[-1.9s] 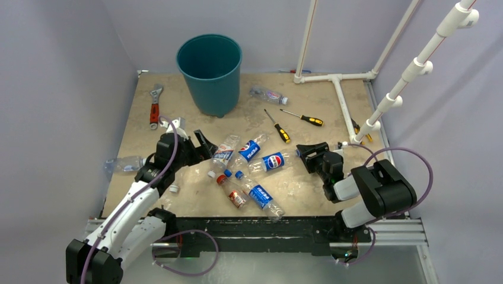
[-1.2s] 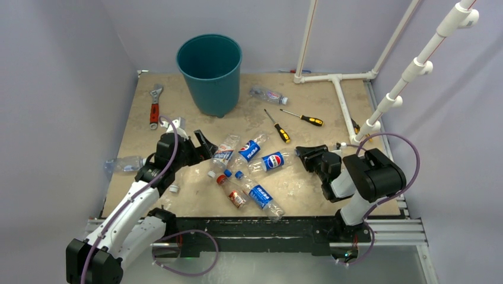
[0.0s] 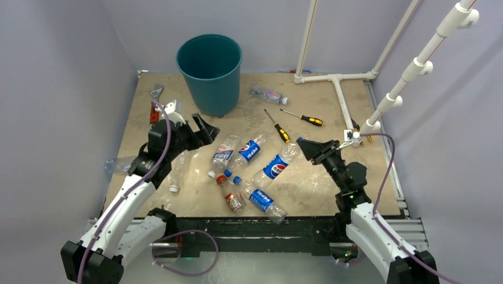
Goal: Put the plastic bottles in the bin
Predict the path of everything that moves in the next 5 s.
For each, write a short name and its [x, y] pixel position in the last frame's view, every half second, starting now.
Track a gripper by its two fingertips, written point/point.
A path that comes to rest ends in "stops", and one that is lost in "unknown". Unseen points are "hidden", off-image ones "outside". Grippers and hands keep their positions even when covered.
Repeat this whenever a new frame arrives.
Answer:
Pepsi bottle with large round logo: [277, 165] [277, 169] [272, 173] [268, 171] [267, 171] [264, 167] [264, 153] [268, 145] [267, 142] [269, 146] [270, 148]
robot's left gripper: [199, 135]/[218, 130] [243, 137]/[253, 145] [265, 149]/[273, 163] [271, 151]/[276, 166] [274, 155]/[277, 165] [273, 154]/[275, 161] [267, 133]/[269, 142] [271, 126]/[272, 135] [267, 120]/[271, 137] [250, 93]/[261, 118] [275, 104]/[282, 124]
robot's right gripper: [299, 139]/[302, 139] [288, 142]/[291, 137] [279, 147]/[281, 140] [275, 145]/[277, 139] [273, 143]/[275, 137] [275, 150]/[279, 131] [275, 168]/[275, 145] [265, 169]/[262, 146] [261, 158]/[259, 146] [264, 161]/[263, 148] [264, 163]/[264, 151]

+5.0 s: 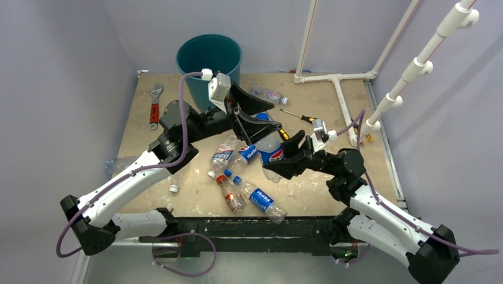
Pepsi bottle with large round logo: [270, 148] [270, 147] [261, 115] [229, 46] [221, 43] [220, 63] hidden hidden hidden hidden hidden
robot's left gripper: [275, 105]/[281, 124] [277, 114]/[279, 122] [259, 74]/[267, 81] [208, 3]/[219, 3] [206, 3]/[217, 3] [204, 35]/[230, 36] [173, 44]/[200, 34] [189, 128]/[213, 123] [200, 147]/[220, 143] [202, 147]/[222, 143] [205, 145]/[224, 144]
robot's right gripper: [264, 163]/[264, 151] [264, 164]/[265, 147] [275, 161]/[282, 136] [284, 168]/[294, 149] [283, 169]/[294, 152] [281, 169]/[292, 153] [275, 166]/[286, 151] [268, 162]/[282, 154] [259, 188]/[272, 178] [250, 193]/[264, 184] [251, 198]/[266, 188]

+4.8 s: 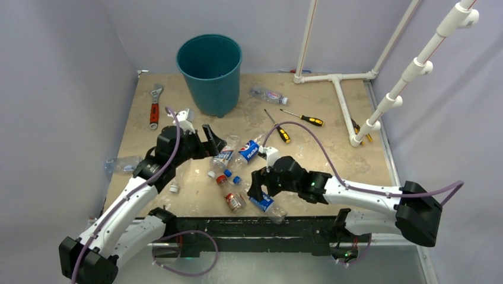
Pepsi bottle with blue text label: [262, 201] [260, 199] [256, 192] [253, 174] [250, 160] [246, 153] [245, 150] [246, 149] [247, 147] [246, 146] [244, 136]
robot's left gripper: [205, 145]/[225, 142] [206, 146]/[225, 145] [206, 136]/[226, 136] [204, 121]/[222, 124] [221, 114]/[231, 118] [212, 114]/[223, 122] [208, 108]/[221, 118] [214, 100]/[226, 112] [230, 102]/[237, 111] [237, 109]/[241, 118] [244, 110]/[246, 114]
robot's right gripper: [248, 193]/[264, 183] [250, 204]/[264, 194] [249, 194]/[258, 188] [249, 177]/[256, 170] [246, 166]/[252, 157] [239, 161]/[245, 151] [239, 159]/[245, 149] [242, 154]/[249, 144] [241, 154]/[248, 145] [238, 153]/[244, 144] [238, 153]/[249, 140]

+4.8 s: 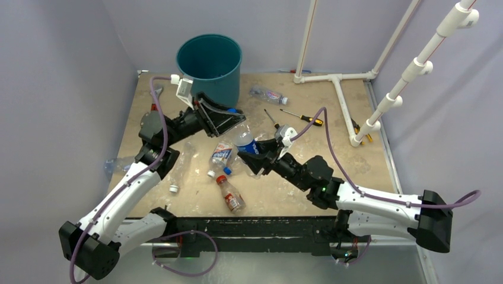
Pepsi bottle with blue text label: [246, 144] [242, 123] [234, 92] [225, 61] [226, 57] [228, 60] stops
robot's left gripper: [243, 112]/[245, 116] [235, 85]/[240, 88] [202, 8]/[211, 8] [208, 13]/[217, 13] [223, 40]/[231, 40] [211, 43]/[234, 42] [165, 69]/[189, 61] [186, 138]/[206, 130] [194, 153]/[212, 144] stops
robot's right gripper: [239, 151]/[246, 142] [244, 157]/[260, 137] [261, 170]/[275, 152] [263, 171]/[278, 154] [265, 170]/[281, 154] [264, 170]/[280, 155] [257, 156]/[277, 149] [264, 143]/[281, 145] [272, 128]/[287, 137] [276, 99]/[283, 112] [282, 90]/[289, 104]

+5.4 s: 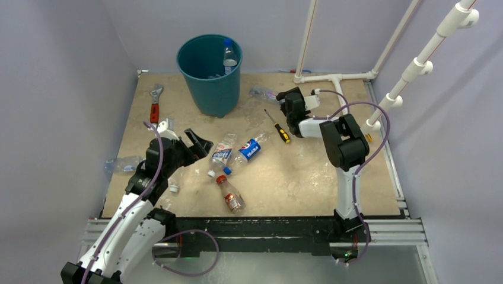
clear bottle with purple label and white cap: [268, 96] [267, 95] [266, 96] [269, 89] [268, 99] [264, 129] [263, 156] [259, 162] [256, 163] [256, 156] [258, 143]
robot's left gripper: [193, 151]/[211, 143] [192, 151]/[211, 143] [190, 153]/[208, 145] [189, 152]/[208, 144] [187, 143]/[206, 134] [184, 125]/[204, 119] [239, 122]/[250, 131] [250, 138]/[260, 153] [261, 146]/[266, 160] [266, 151]/[267, 154] [260, 128]/[260, 132]
robot's right gripper: [281, 94]/[289, 107] [281, 94]/[288, 104] [280, 95]/[284, 103] [284, 87]/[289, 95] [288, 95]/[295, 101] [278, 117]/[288, 116] [274, 144]/[283, 136] [269, 146]/[276, 136] [265, 146]/[270, 136] [264, 152]/[272, 130] [273, 164]/[278, 142]

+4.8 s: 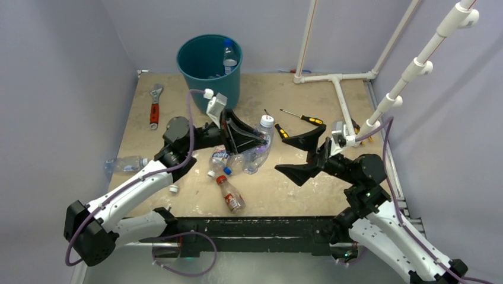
clear bottle with purple label and white cap: [259, 146] [256, 137] [255, 137] [256, 135] [258, 134] [258, 134] [257, 134] [238, 92] [213, 52] [206, 50] [209, 56]
robot's left gripper: [265, 136]/[266, 140] [259, 124]/[259, 128] [257, 124]/[257, 128] [250, 112]/[251, 133] [255, 99]/[264, 114] [258, 106]/[266, 115] [259, 107]/[263, 112] [236, 69]/[244, 73] [185, 9]/[196, 8] [200, 28]/[208, 28] [194, 51]/[216, 48]
robot's right gripper: [275, 164]/[282, 139] [269, 161]/[268, 139] [251, 161]/[249, 149] [251, 155]/[252, 146] [254, 152]/[257, 144] [254, 152]/[258, 144] [255, 151]/[258, 144] [263, 157]/[273, 134] [268, 168]/[280, 150] [268, 165]/[280, 149] [264, 159]/[278, 145]

